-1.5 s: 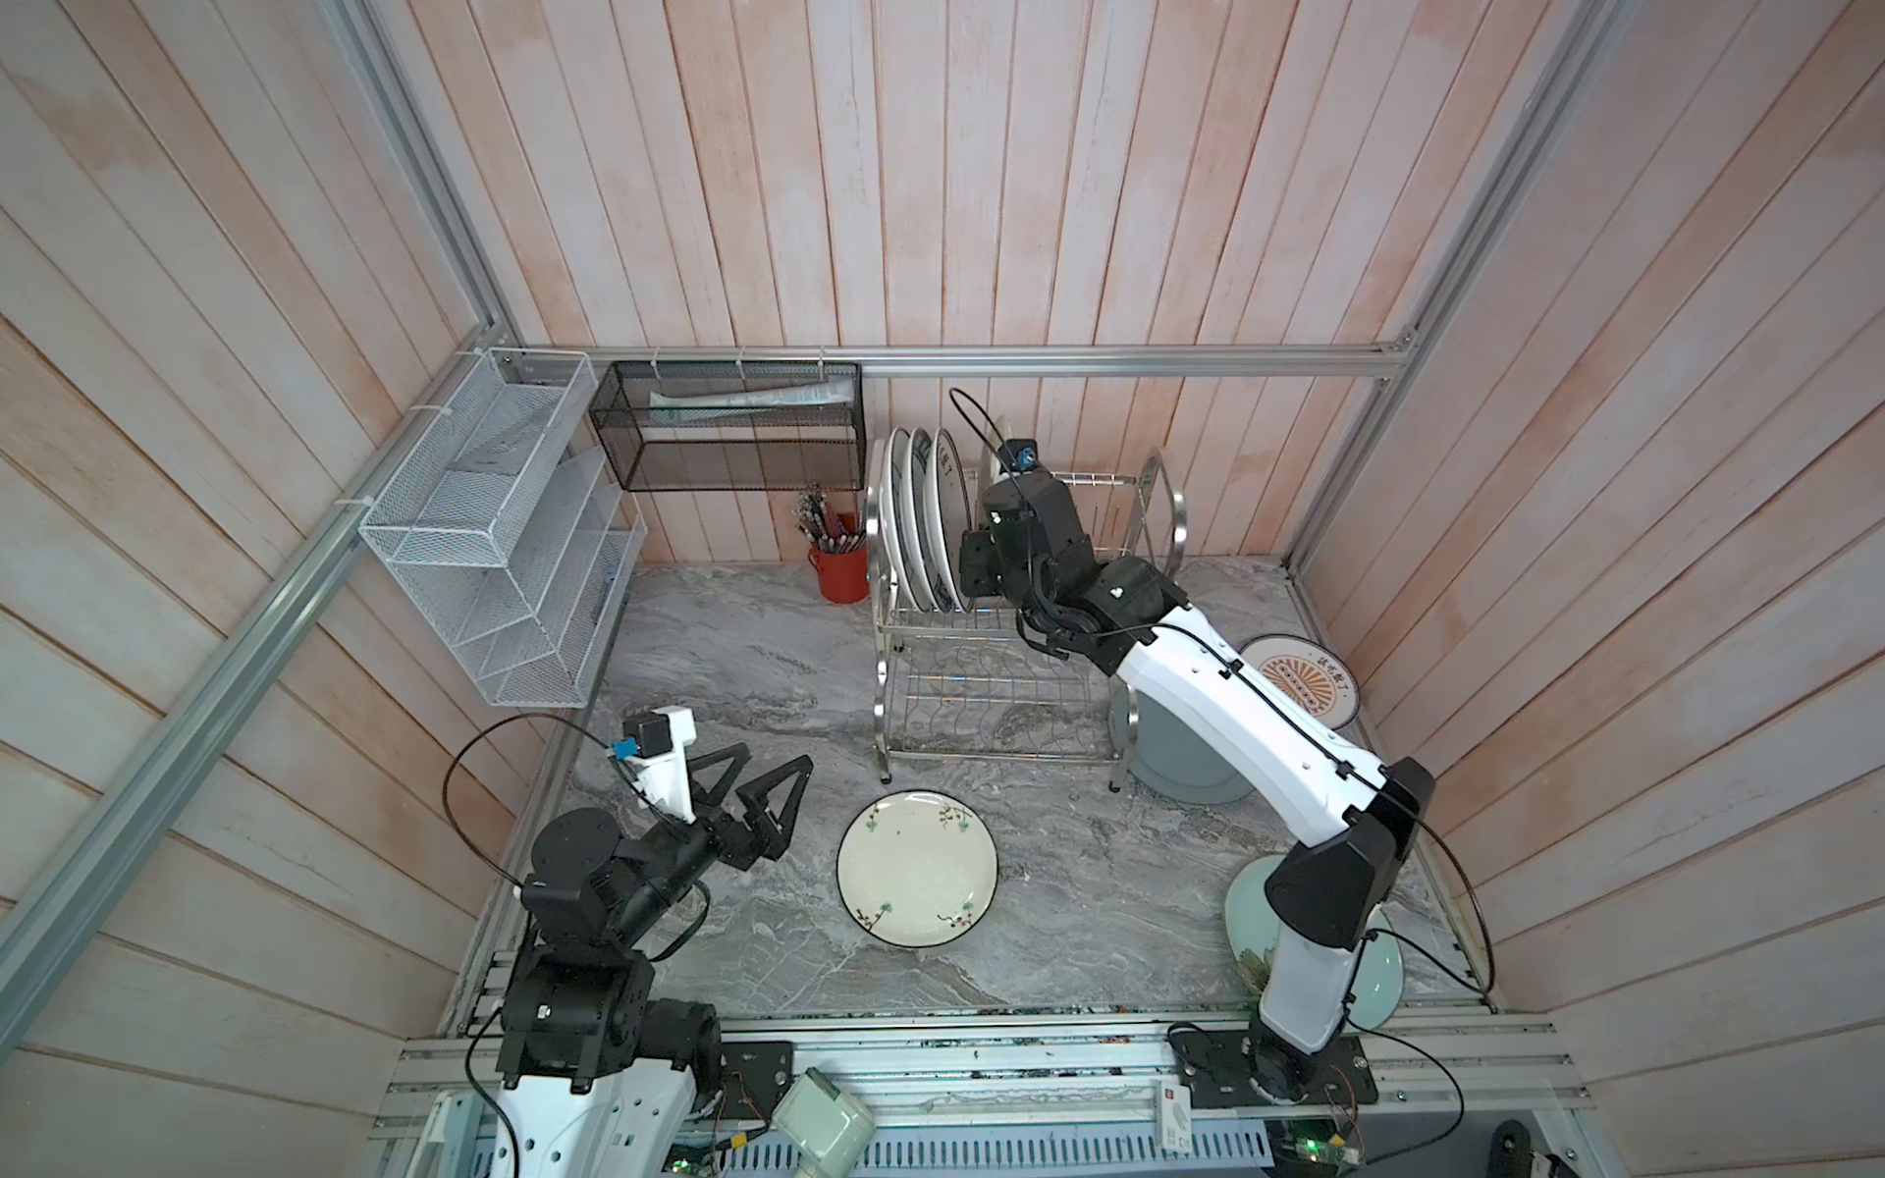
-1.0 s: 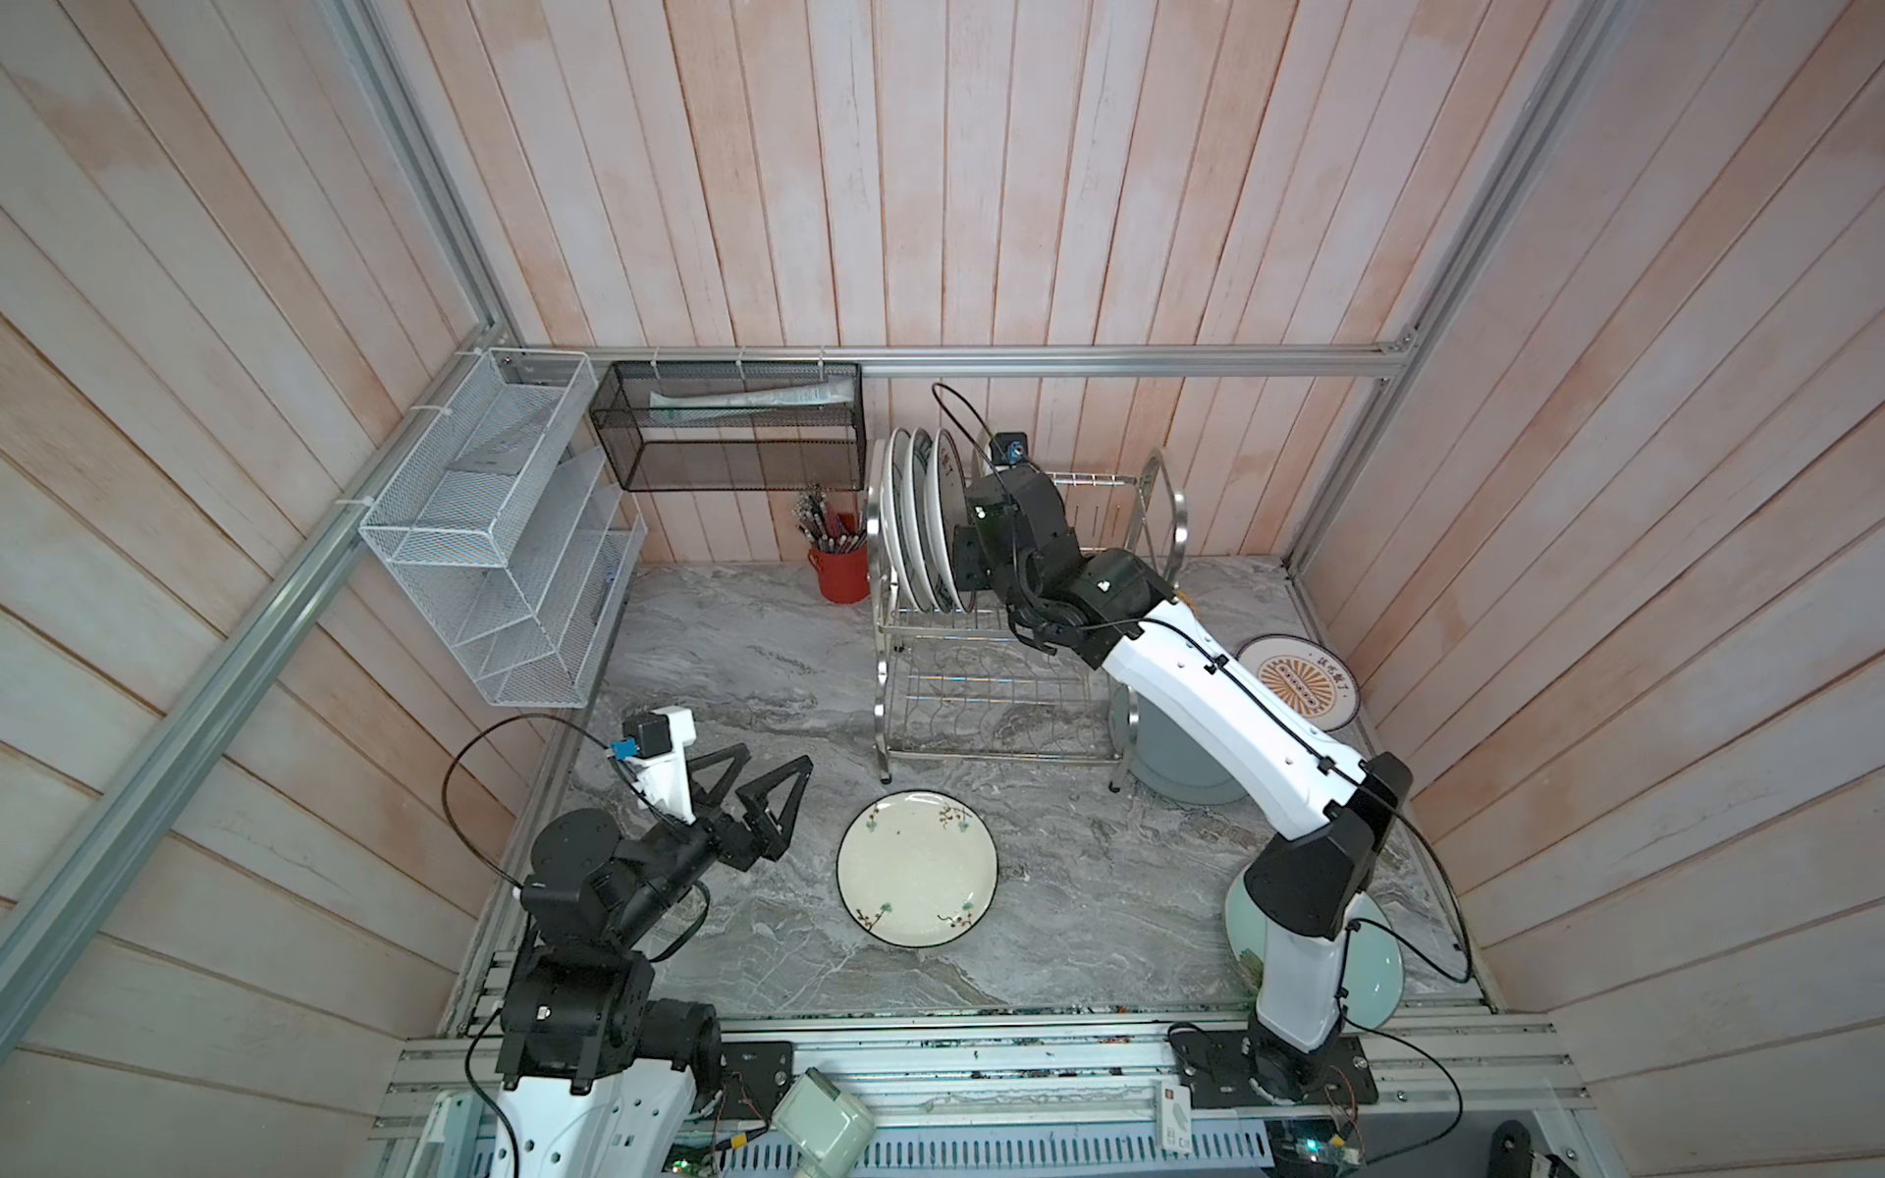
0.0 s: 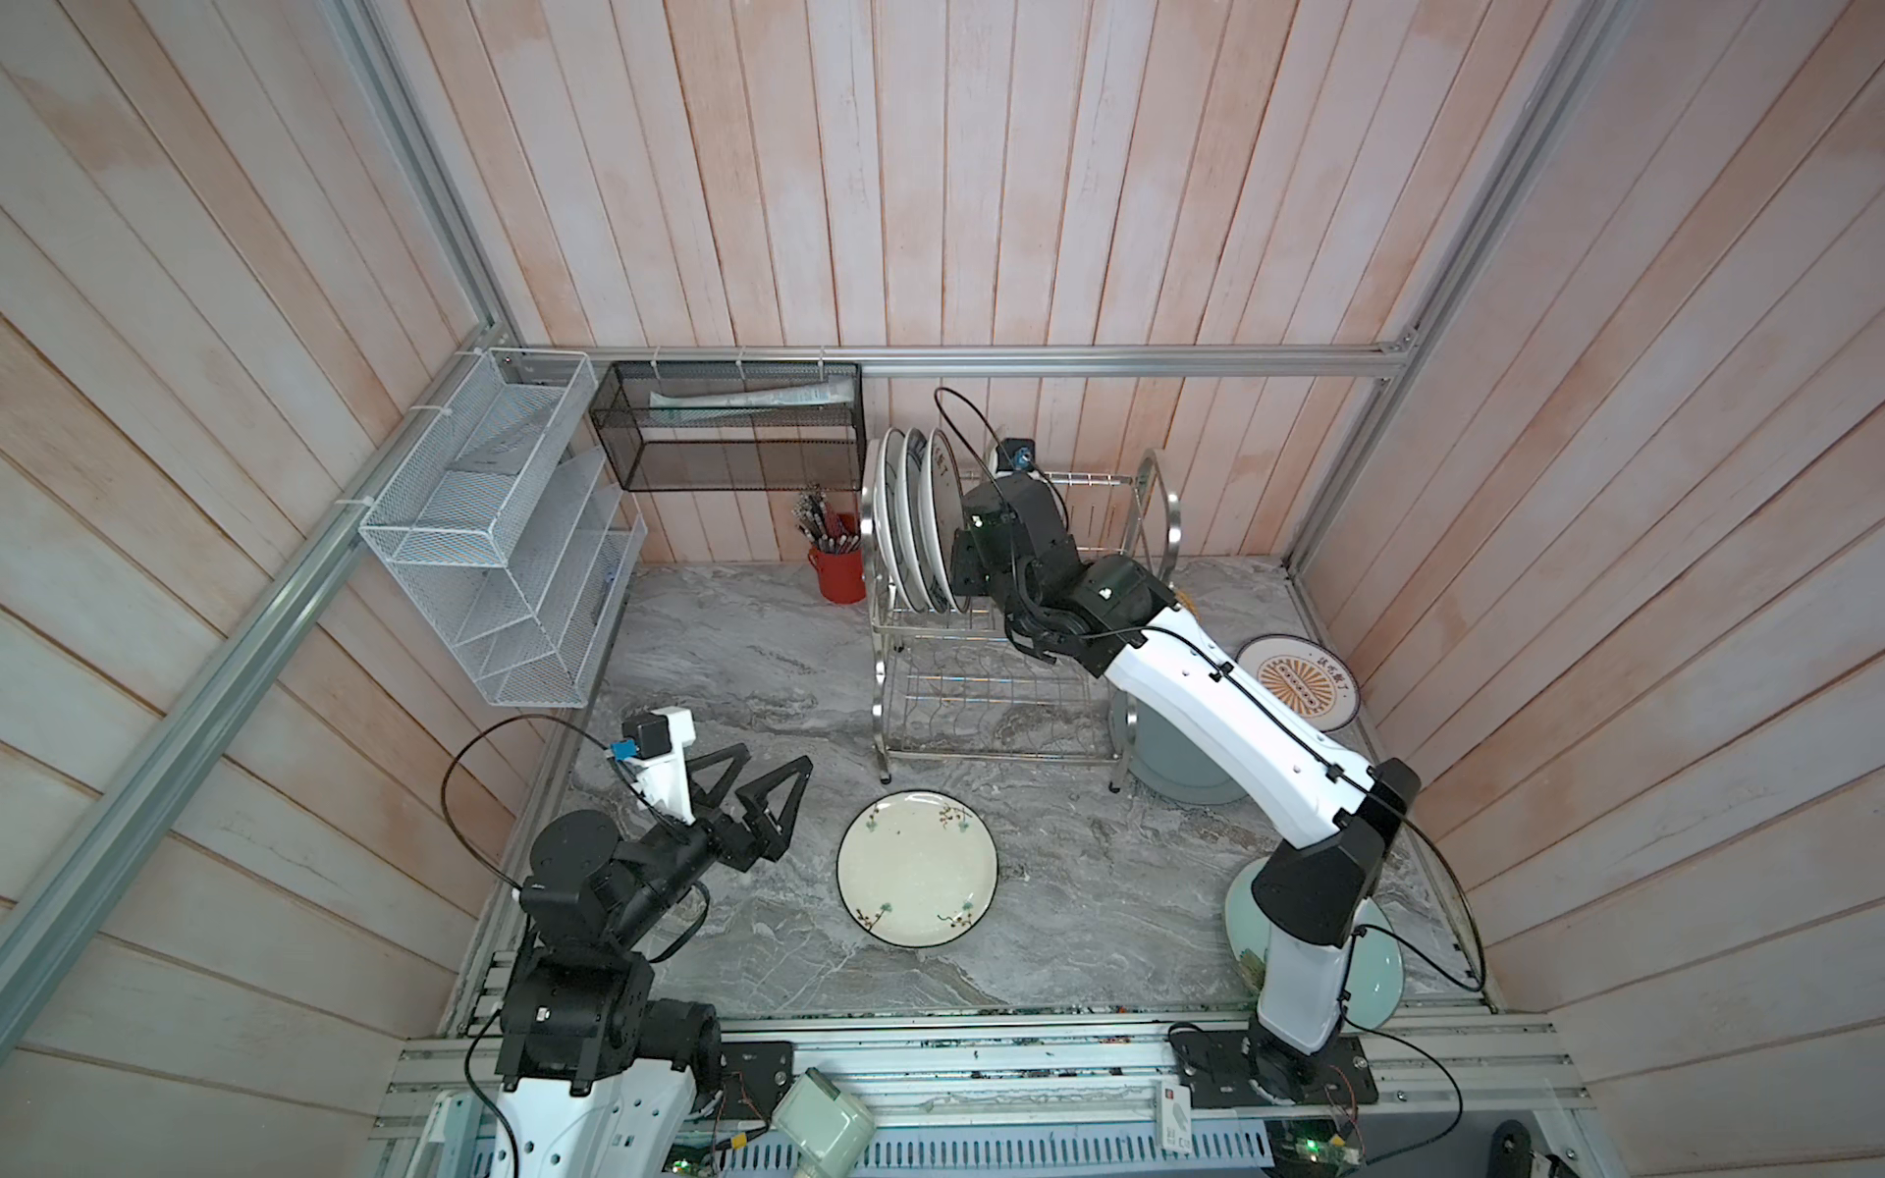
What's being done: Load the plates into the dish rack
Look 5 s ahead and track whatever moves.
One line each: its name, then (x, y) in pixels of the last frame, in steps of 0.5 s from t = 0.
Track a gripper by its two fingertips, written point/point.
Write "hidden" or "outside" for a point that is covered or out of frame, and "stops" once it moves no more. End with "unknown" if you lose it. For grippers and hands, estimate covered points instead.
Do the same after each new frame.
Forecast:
robot's left gripper: (749, 748)/(809, 762) (752, 748)/(811, 759) (752, 749)/(811, 760) (752, 749)/(811, 760) (752, 749)/(811, 760) (752, 749)/(811, 760) (761, 757)/(816, 756) (791, 857)/(826, 824) (820, 894)/(850, 867) (840, 886)/(860, 870) (855, 874)/(868, 863)
robot's right gripper: (973, 535)/(989, 535) (975, 537)/(989, 537) (952, 534)/(984, 536) (943, 519)/(991, 525) (940, 514)/(992, 521) (940, 522)/(998, 529) (972, 540)/(1058, 540) (1023, 715)/(1092, 688) (1011, 787)/(1067, 754) (1008, 811)/(1060, 780) (1003, 812)/(1054, 784)

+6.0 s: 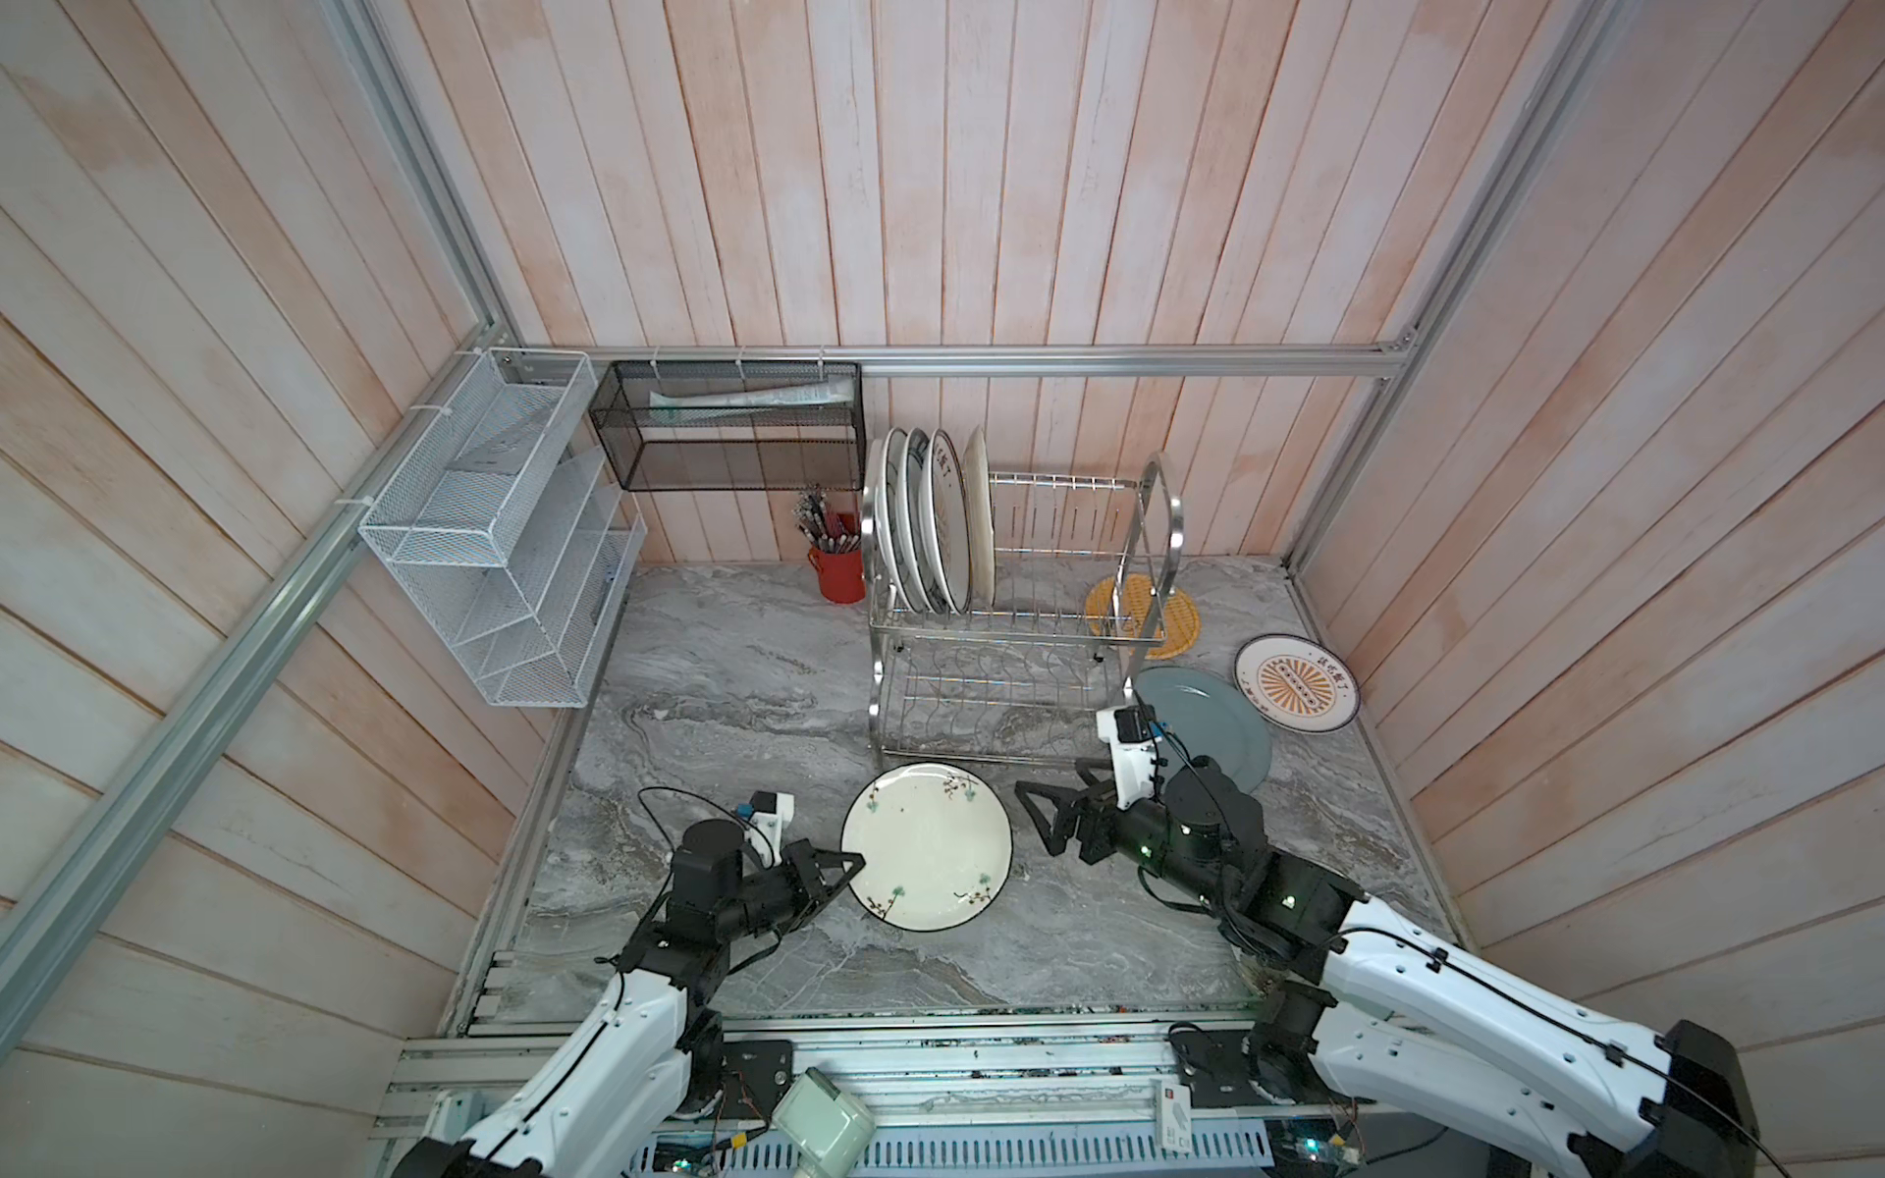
cream floral plate: (928, 845) (916, 781) (885, 747) (870, 745) (860, 748) (892, 743) (954, 661) (1023, 559) (1093, 456) (1039, 481) (1025, 500)
robot's left gripper: (861, 863)/(862, 862) (851, 802)/(853, 801) (814, 762)/(816, 760) (807, 766)/(809, 764) (795, 765)/(798, 761) (784, 749)/(836, 710) (754, 738)/(812, 745) (767, 772)/(825, 798) stops
robot's right gripper: (1018, 786)/(1075, 764) (1006, 775)/(1068, 727) (916, 862)/(956, 776) (871, 826)/(890, 761) (857, 789)/(860, 779) (885, 784)/(890, 771) (917, 747)/(928, 733) (1019, 565)/(1035, 557) (1074, 483)/(1089, 483) (1009, 497)/(1024, 498) (1009, 504)/(1023, 504)

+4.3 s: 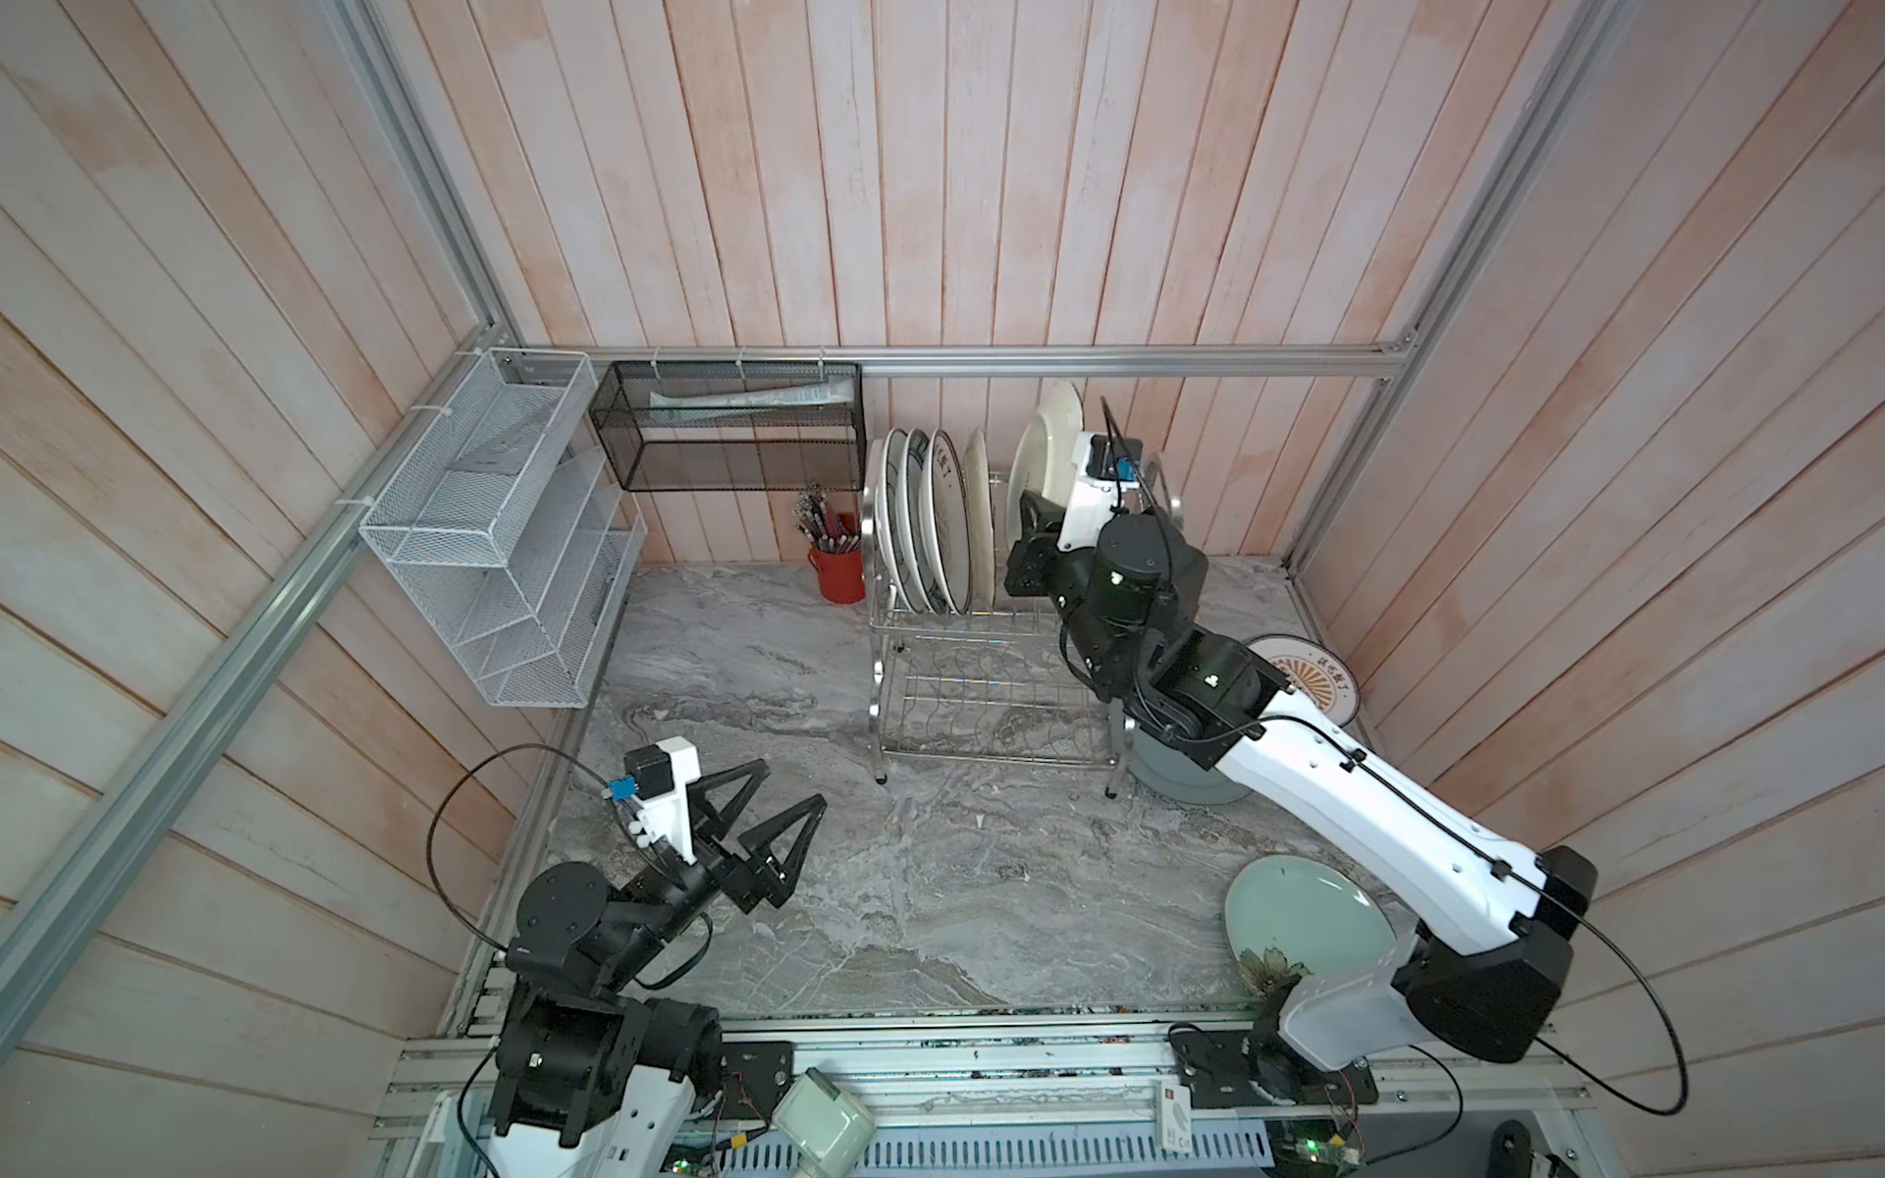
cream floral plate: (1046, 471) (1028, 495) (1021, 508) (1012, 519) (1004, 526) stops
robot's right gripper: (1025, 494)/(1039, 494) (1006, 504)/(1020, 504) (1007, 506)/(1021, 507) (1001, 514)/(1016, 515) (991, 520)/(1005, 521) (988, 519)/(1016, 520) (983, 514)/(1021, 517) (981, 510)/(1032, 515) (1025, 506)/(1118, 507) (1206, 632)/(1287, 657) (1238, 723)/(1294, 772)

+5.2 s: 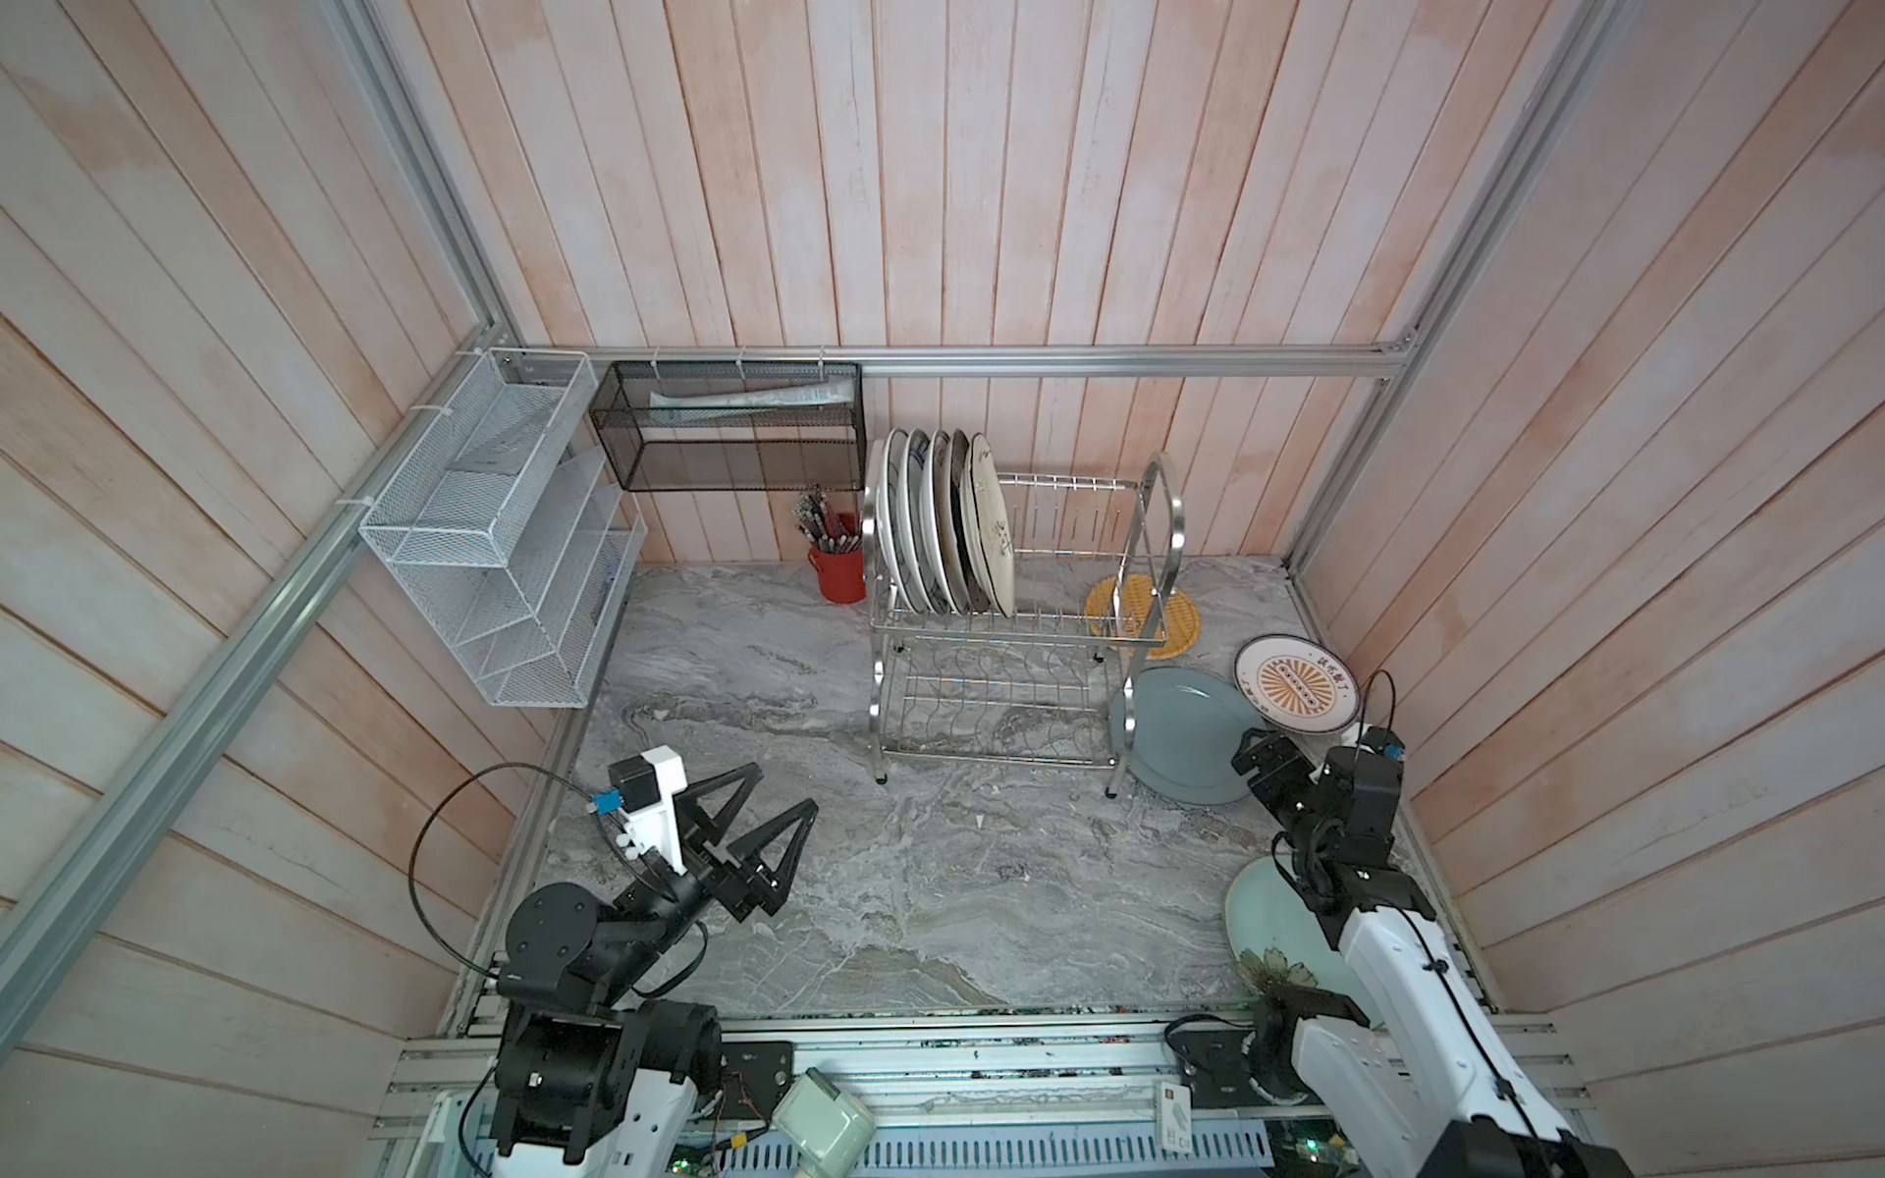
grey-blue plate: (1190, 736) (1190, 736) (1187, 733) (1182, 731) (1178, 727) (1187, 729) (1205, 730) (1232, 732) (1246, 737) (1235, 727) (1227, 722)
robot's left gripper: (760, 767)/(814, 803) (760, 767)/(813, 803) (761, 768)/(815, 804) (801, 772)/(843, 807) (797, 771)/(840, 807) (788, 767)/(834, 801) (780, 764)/(828, 795) stops
robot's right gripper: (1250, 734)/(1296, 785) (1272, 729)/(1303, 774) (1243, 745)/(1263, 779) (1230, 753)/(1243, 780) (1226, 752)/(1232, 768) (1232, 754)/(1233, 759) (1263, 754)/(1264, 758) (1304, 750)/(1305, 754) (1314, 767)/(1315, 771) (1310, 754)/(1311, 758) (1308, 748)/(1309, 752)

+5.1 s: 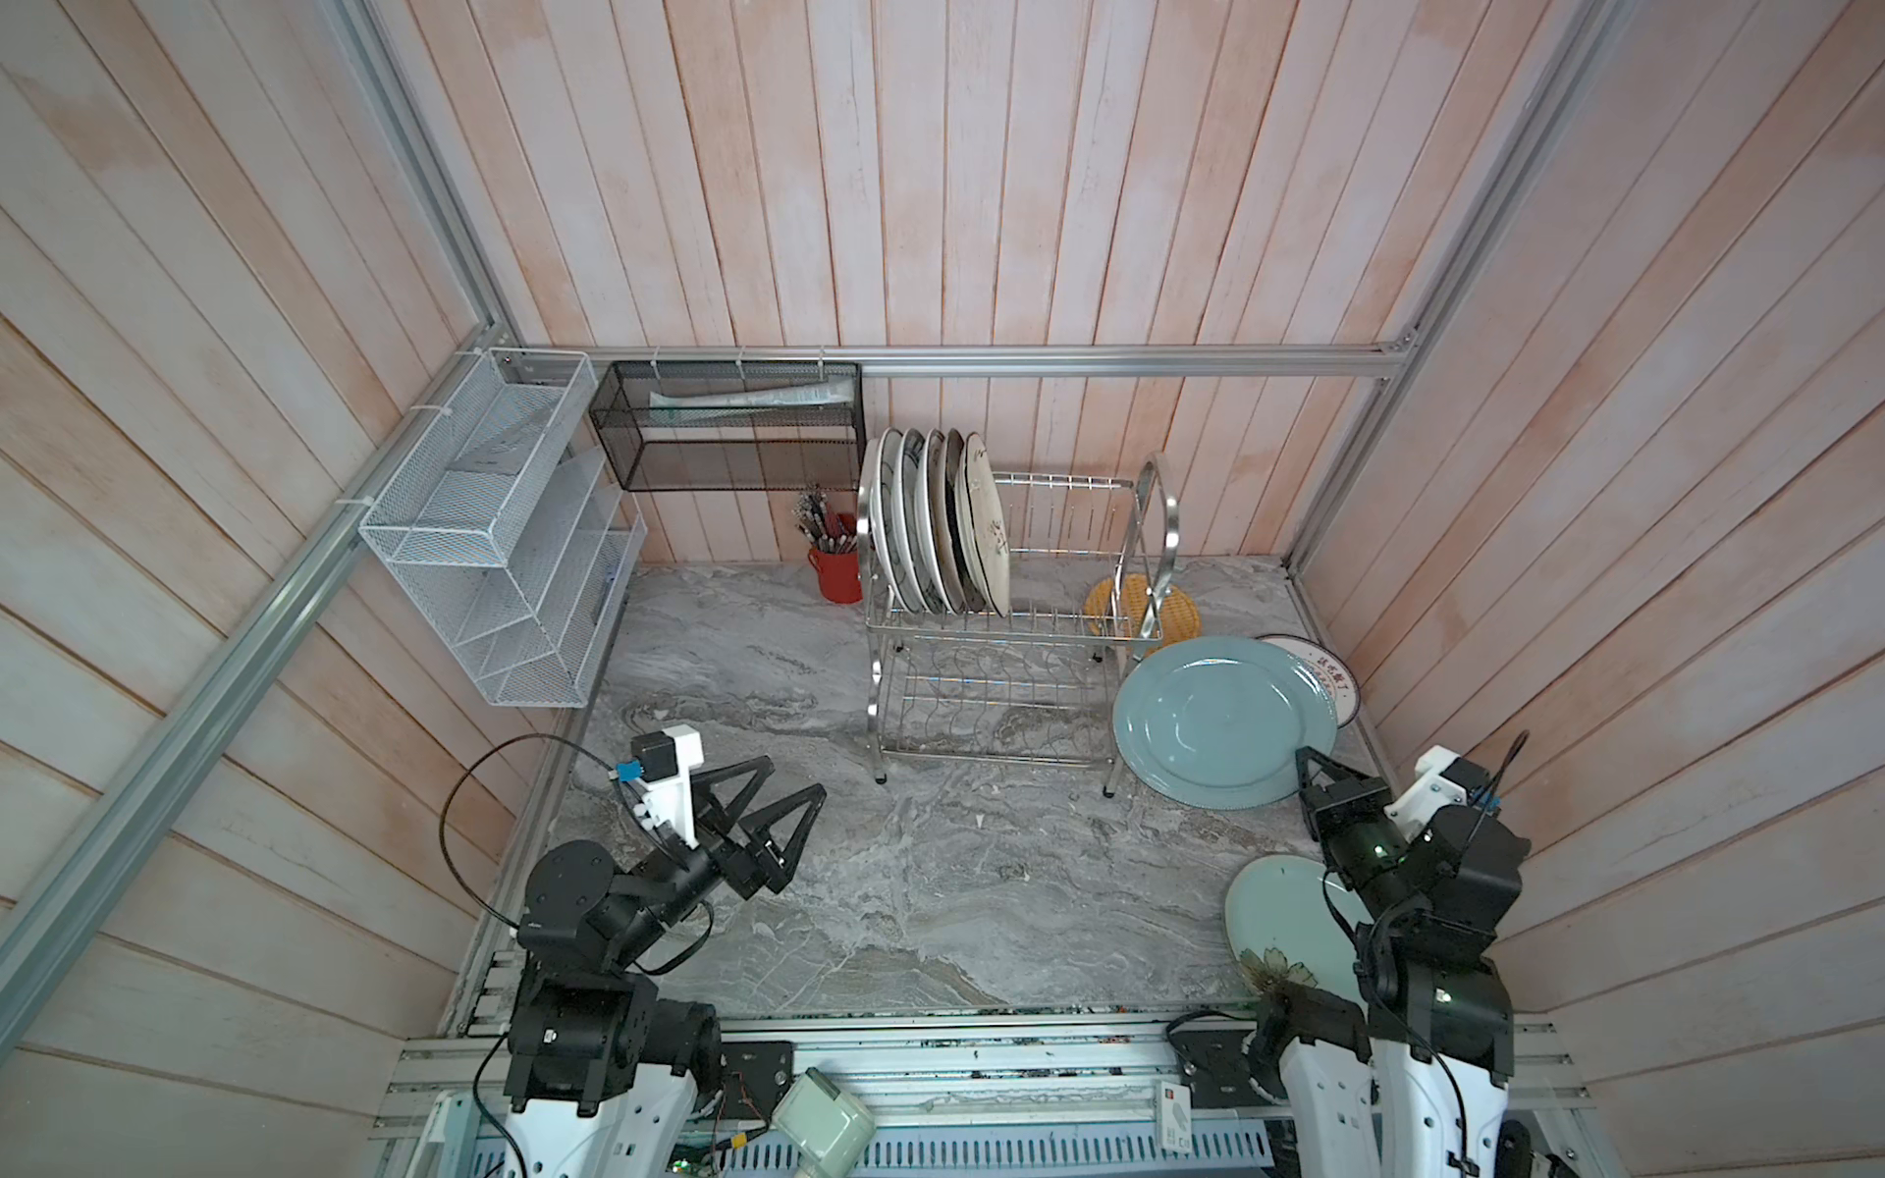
grey-blue plate: (1225, 722) (1178, 739) (1140, 772) (1130, 775) (1119, 770) (1064, 800) (978, 795) (998, 639) (1068, 513) (1081, 454) (1057, 439)
robot's left gripper: (771, 761)/(822, 789) (876, 808)/(913, 822) (994, 821)/(1035, 823) (1047, 799)/(1071, 790) (1053, 790)/(1055, 787) (994, 823)/(996, 821) (905, 819)/(908, 818) (906, 666)/(911, 667) (992, 518)/(999, 518) (1039, 443)/(1046, 443) (1034, 463)/(1041, 463)
robot's right gripper: (1303, 750)/(1304, 754) (1262, 762)/(1263, 766) (1224, 782)/(1225, 786) (1214, 788)/(1215, 792) (1208, 781)/(1209, 784) (1191, 728)/(1202, 763) (1160, 694)/(1201, 717) (1171, 694)/(1213, 708) (1151, 739)/(1193, 733) (1139, 769)/(1180, 755) (1139, 778)/(1181, 753)

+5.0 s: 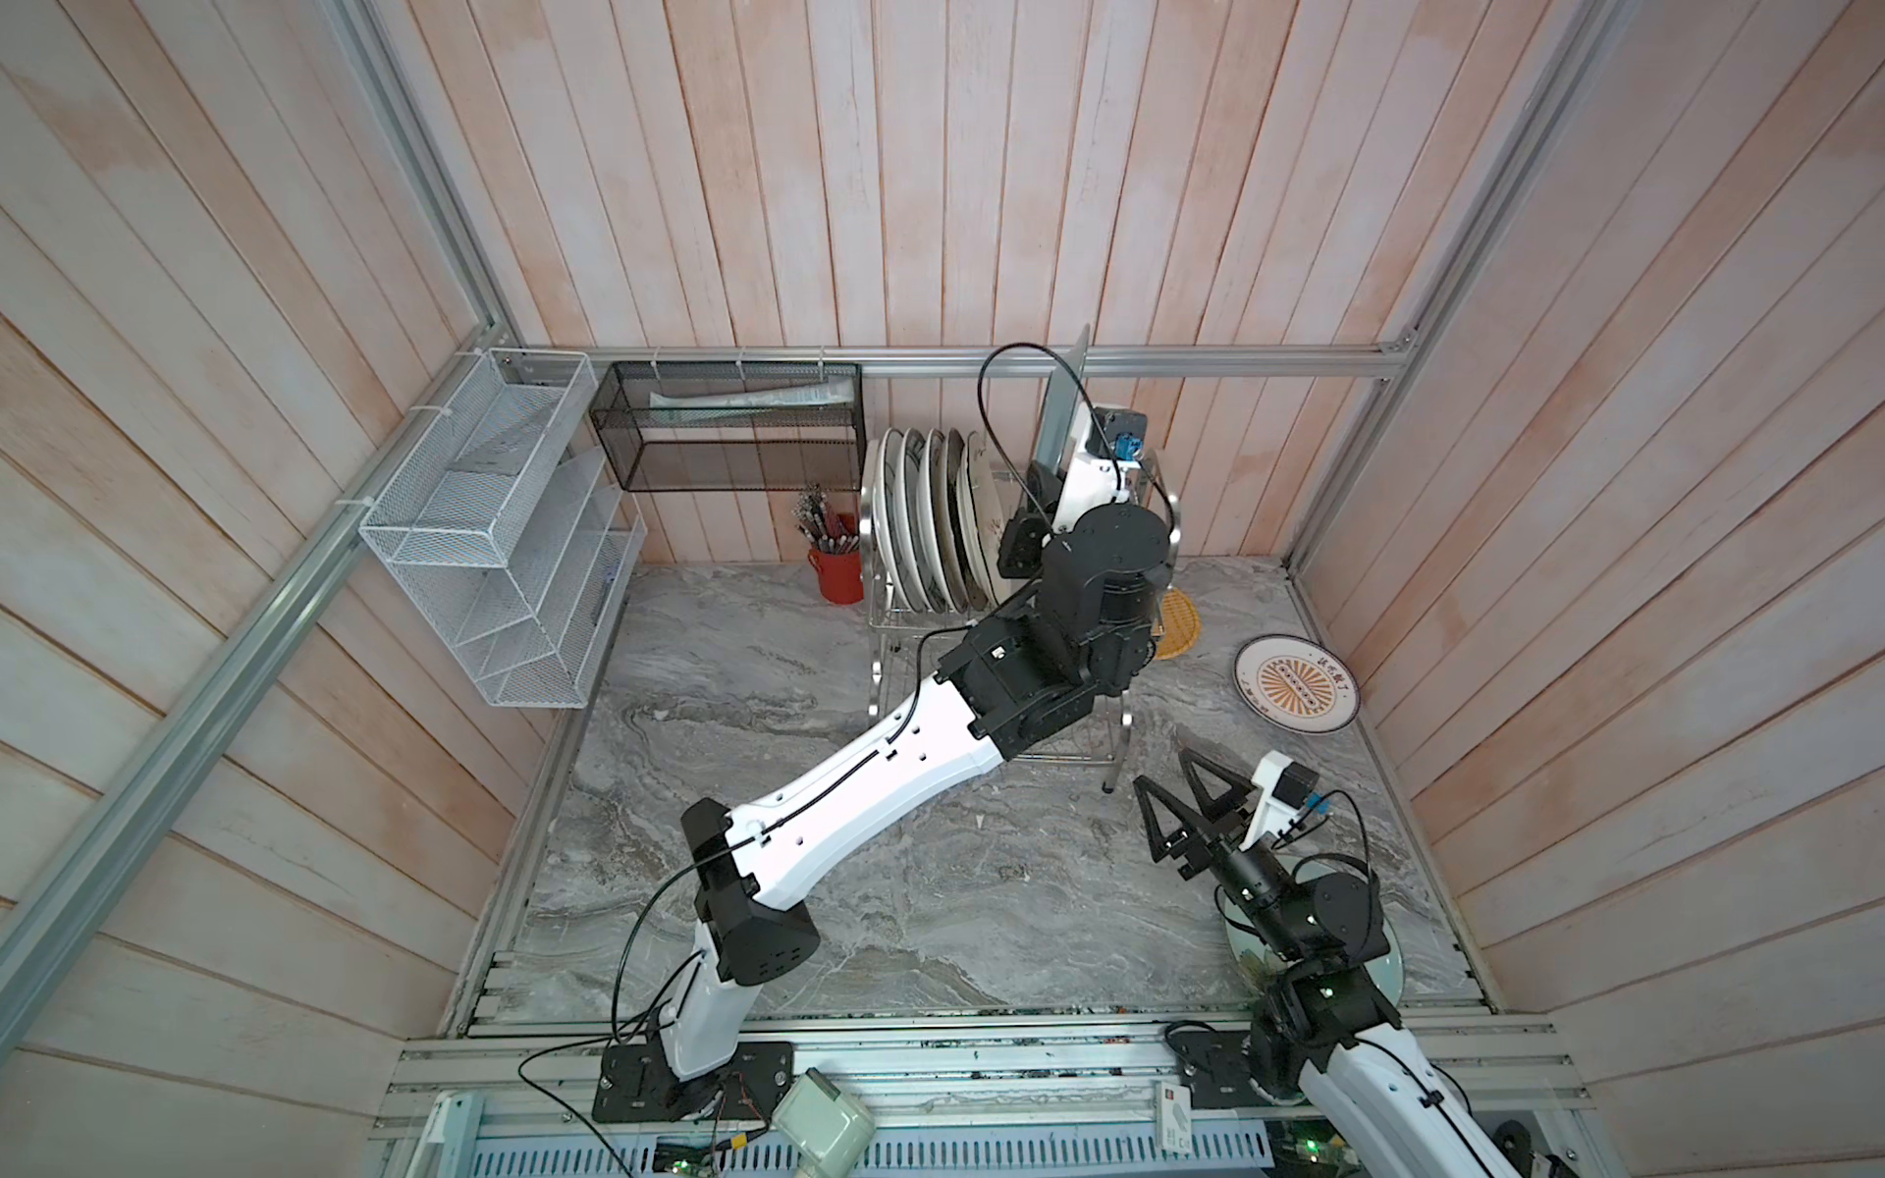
grey-blue plate: (1057, 439) (1040, 476) (1026, 498) (1020, 507) (1040, 492) (1078, 486) (1075, 480) (1046, 468) (1049, 495) (1046, 486) (1031, 501)
robot's left gripper: (1034, 463)/(1041, 463) (1019, 493)/(1024, 493) (1011, 508)/(1016, 508) (1005, 515)/(1010, 514) (1028, 509)/(1033, 509) (1066, 504)/(1071, 505) (1064, 497)/(1069, 497) (1038, 494)/(1043, 494) (1033, 515)/(1039, 515) (1031, 497)/(1036, 497) (1017, 502)/(1023, 502)
robot's right gripper: (1139, 778)/(1181, 753) (1130, 805)/(1168, 757) (1128, 805)/(1167, 757) (1125, 803)/(1164, 757) (1123, 802)/(1162, 758) (1119, 800)/(1158, 758) stops

